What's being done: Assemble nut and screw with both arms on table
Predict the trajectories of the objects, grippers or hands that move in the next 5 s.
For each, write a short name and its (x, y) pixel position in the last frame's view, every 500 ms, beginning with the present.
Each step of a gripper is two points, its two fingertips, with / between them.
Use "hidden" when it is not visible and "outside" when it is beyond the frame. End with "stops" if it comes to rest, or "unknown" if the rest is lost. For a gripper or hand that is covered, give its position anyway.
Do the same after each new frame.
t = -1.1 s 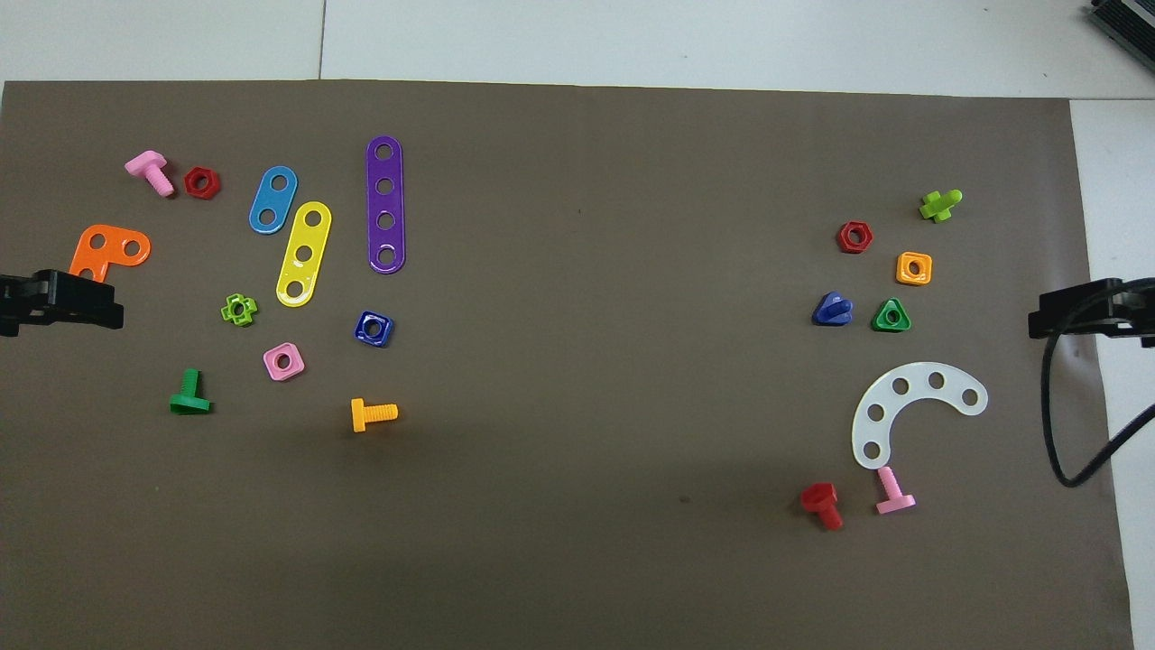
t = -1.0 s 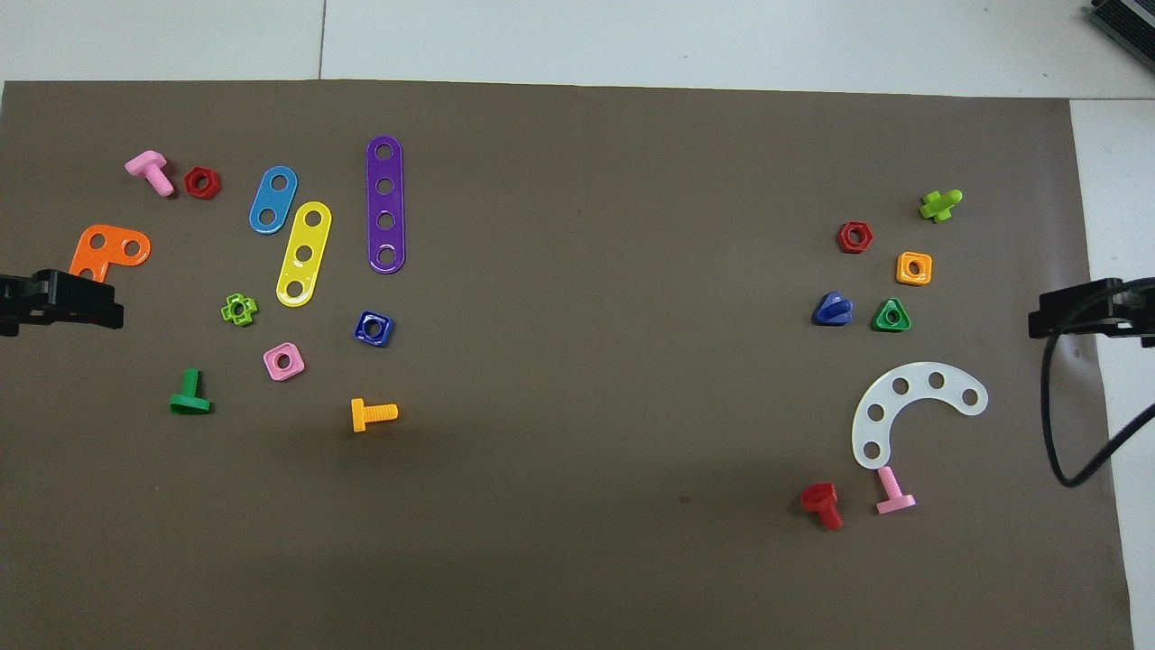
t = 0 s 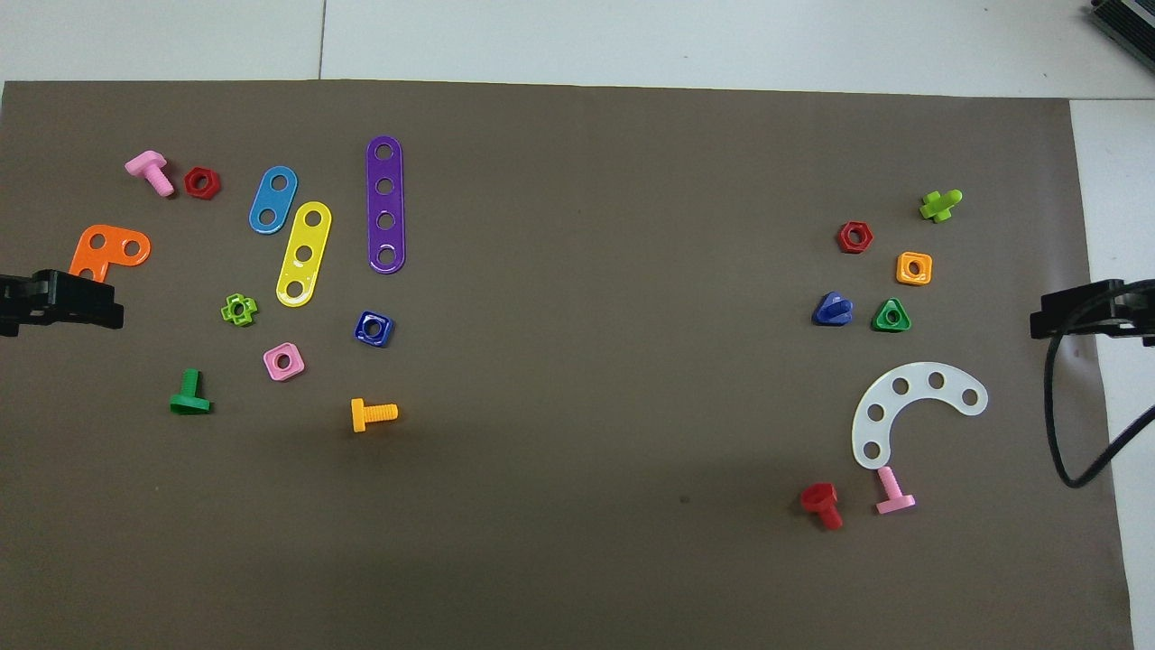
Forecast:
blue triangular-head screw: (832, 311) (832, 311) (832, 311) (832, 311) (833, 309) (837, 303) (829, 289) (772, 283) hidden hidden hidden
robot's left gripper: (110, 315)/(10, 324) (110, 315)/(10, 324) (110, 315)/(10, 324) (110, 315)/(11, 324) (114, 317)/(14, 325) (118, 320)/(19, 328) (218, 321)/(129, 317) (348, 320)/(284, 310) (377, 331)/(323, 313) (399, 334)/(354, 313) (395, 332)/(351, 309)
robot's right gripper: (1146, 332)/(1040, 325) (1030, 287)/(946, 290) (919, 293)/(853, 305) (870, 291)/(817, 304) (856, 304)/(828, 312) (848, 306)/(836, 310) (859, 289)/(846, 291) (737, 284)/(721, 283) (595, 288)/(580, 286) (544, 313)/(531, 311) (549, 317)/(536, 315)

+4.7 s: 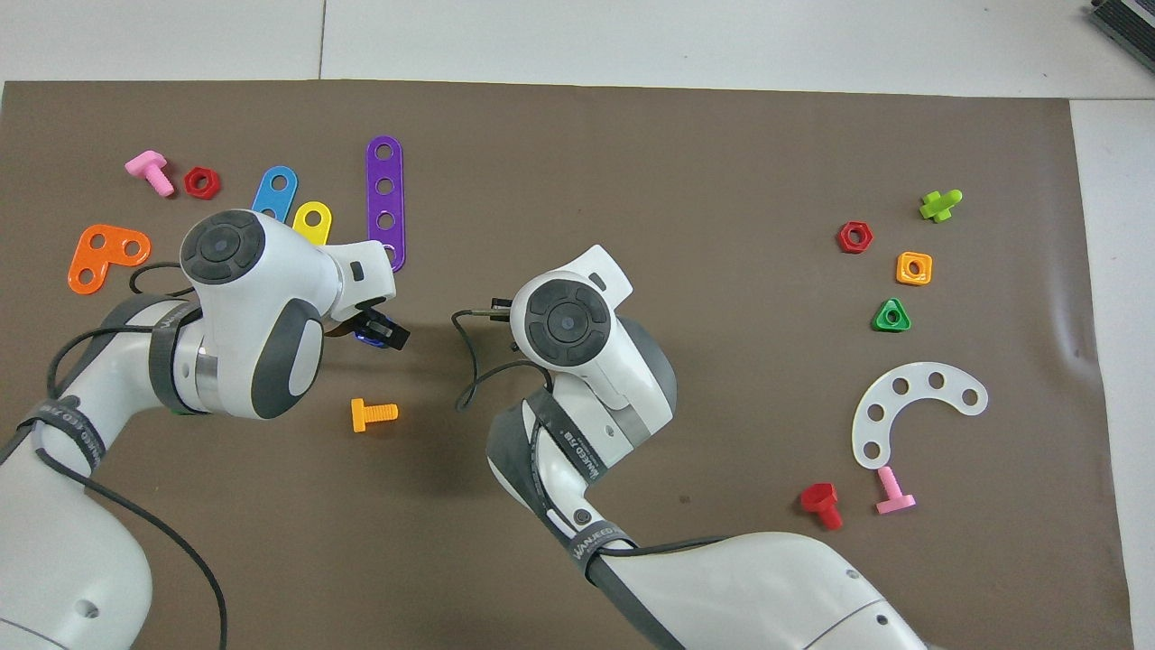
blue square nut: (374, 329) (374, 329) (374, 329) (375, 330) (418, 317) (515, 314) (535, 319) (538, 326) stops
robot's left gripper: (394, 333)/(350, 311) (395, 333)/(352, 310) (393, 335)/(355, 313) (387, 333)/(361, 318) (406, 314)/(376, 307) (535, 310)/(503, 312) (553, 310)/(521, 312) (552, 316)/(521, 318) (558, 323)/(521, 326) (520, 273)/(456, 282) (267, 229)/(198, 233)
robot's right gripper: (550, 312)/(537, 311) (553, 319)/(528, 317) (686, 264)/(612, 248) (979, 264)/(891, 252) (1110, 332)/(1020, 323) outside/(1090, 313) outside/(1112, 330) outside/(1106, 336) stops

